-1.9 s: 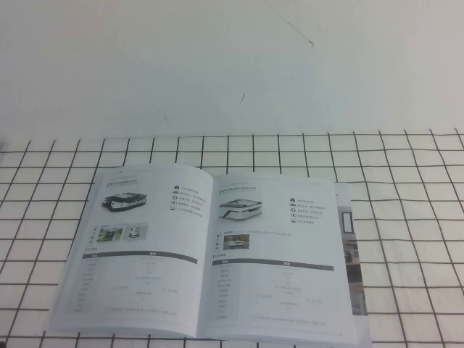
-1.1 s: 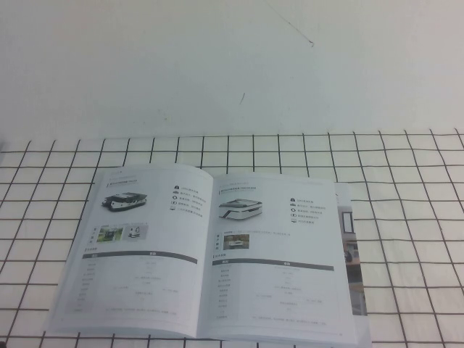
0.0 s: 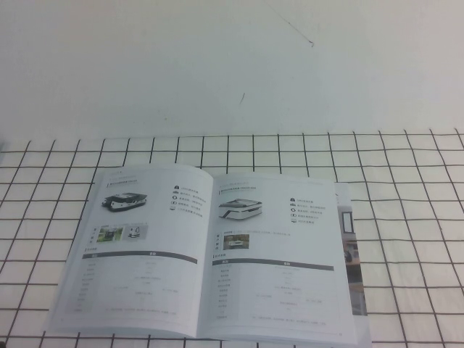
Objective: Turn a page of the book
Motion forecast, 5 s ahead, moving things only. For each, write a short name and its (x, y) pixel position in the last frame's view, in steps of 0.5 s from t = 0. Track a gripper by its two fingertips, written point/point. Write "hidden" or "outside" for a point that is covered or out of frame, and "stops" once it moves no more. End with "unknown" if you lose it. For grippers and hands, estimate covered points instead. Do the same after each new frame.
printed book page: (276, 257) (276, 257) (276, 257) (276, 257) (276, 257) (276, 257) (276, 257) (274, 255) (273, 252) (271, 250) (267, 249)
robot's left gripper: outside outside outside outside outside (63, 258)/(63, 258) (150, 230)/(150, 230) (187, 248)/(187, 248) (186, 259)/(186, 259) stops
robot's right gripper: outside outside outside outside outside outside (382, 249)/(382, 249) (330, 250)/(330, 250) (315, 245)/(337, 245) (309, 254)/(332, 257) (287, 242)/(307, 249)

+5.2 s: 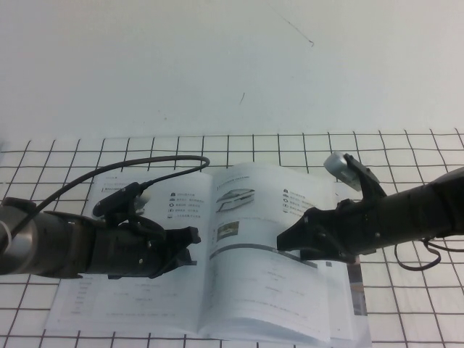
printed book page: (265, 248) (273, 250) (273, 250) (273, 250) (272, 250) (260, 242) (248, 233) (239, 239) (237, 234) (255, 229) (268, 234)
robot's right gripper: (281, 240)/(301, 248) (306, 234)/(327, 237) (307, 259)/(328, 264) (282, 239)/(302, 243) (311, 257)/(333, 259) (281, 254)/(301, 258) (258, 230)/(275, 235) (248, 244)/(263, 249) (227, 217)/(237, 223) (230, 184)/(238, 192) (311, 180)/(326, 187)

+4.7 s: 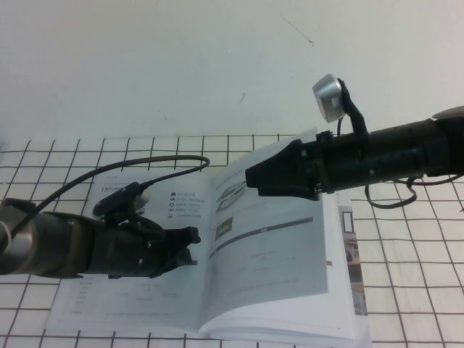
printed book page: (265, 229) (269, 238) (273, 247) (270, 248) (264, 244) (270, 247) (272, 249) (251, 235) (227, 223) (231, 218) (245, 215)
robot's right gripper: (251, 175)/(261, 183) (336, 223)/(354, 226) (343, 250)/(350, 251) (333, 270)/(333, 270) (296, 253)/(296, 253) (292, 239)/(292, 239) (338, 275)/(338, 275) (289, 265)/(289, 265) (264, 241)/(271, 243) (246, 225)/(258, 231) (238, 224)/(248, 230)

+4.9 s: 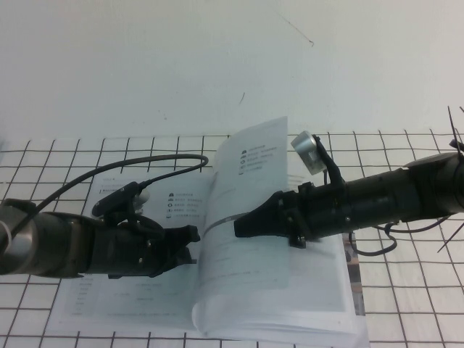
printed book page: (245, 216) (244, 210) (232, 207) (202, 208) (186, 214) (183, 217) (192, 212) (197, 209) (179, 210) (151, 221) (136, 244)
robot's left gripper: (189, 257)/(189, 257) (189, 257)/(189, 257) (190, 257)/(190, 257) (172, 214)/(172, 214) (139, 197)/(139, 197) (152, 198)/(153, 198) (172, 205)/(172, 205) (202, 209)/(202, 209) (212, 194)/(212, 194) (182, 210)/(182, 210) (180, 260)/(180, 260)
robot's right gripper: (239, 224)/(249, 231) (238, 210)/(247, 216) (222, 192)/(231, 198) (198, 175)/(208, 179) (198, 183)/(210, 187) (198, 187)/(209, 191) (191, 184)/(200, 188) (212, 148)/(220, 153) (186, 192)/(197, 197) (253, 132)/(259, 142) (241, 242)/(241, 242)

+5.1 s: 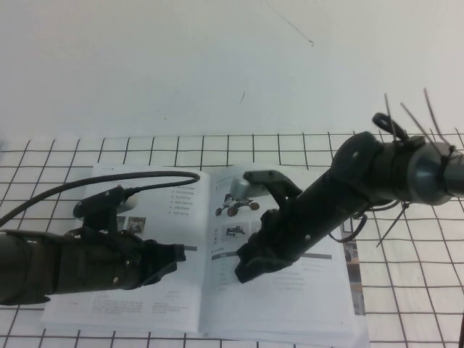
printed book page: (133, 249) (145, 255) stops
robot's left gripper: (177, 262)/(177, 262) (159, 247)/(160, 247) (115, 140)/(116, 140) (46, 98)/(47, 98) (60, 100)/(60, 100) (15, 117)/(15, 117) outside outside outside outside outside
robot's right gripper: (240, 262)/(241, 262) (299, 188)/(299, 188) outside outside outside outside stops

